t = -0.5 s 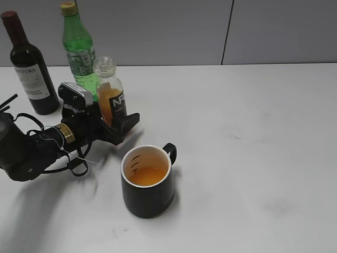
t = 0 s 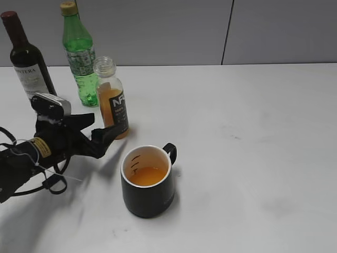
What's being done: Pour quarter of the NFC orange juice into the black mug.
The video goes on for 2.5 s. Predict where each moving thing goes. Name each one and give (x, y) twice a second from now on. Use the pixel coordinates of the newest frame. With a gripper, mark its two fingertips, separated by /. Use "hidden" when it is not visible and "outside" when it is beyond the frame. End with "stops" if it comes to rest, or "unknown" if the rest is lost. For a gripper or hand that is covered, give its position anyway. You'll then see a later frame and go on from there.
robot's left gripper: (95, 116)/(119, 129) (70, 107)/(97, 123) outside/(8, 148) outside outside outside

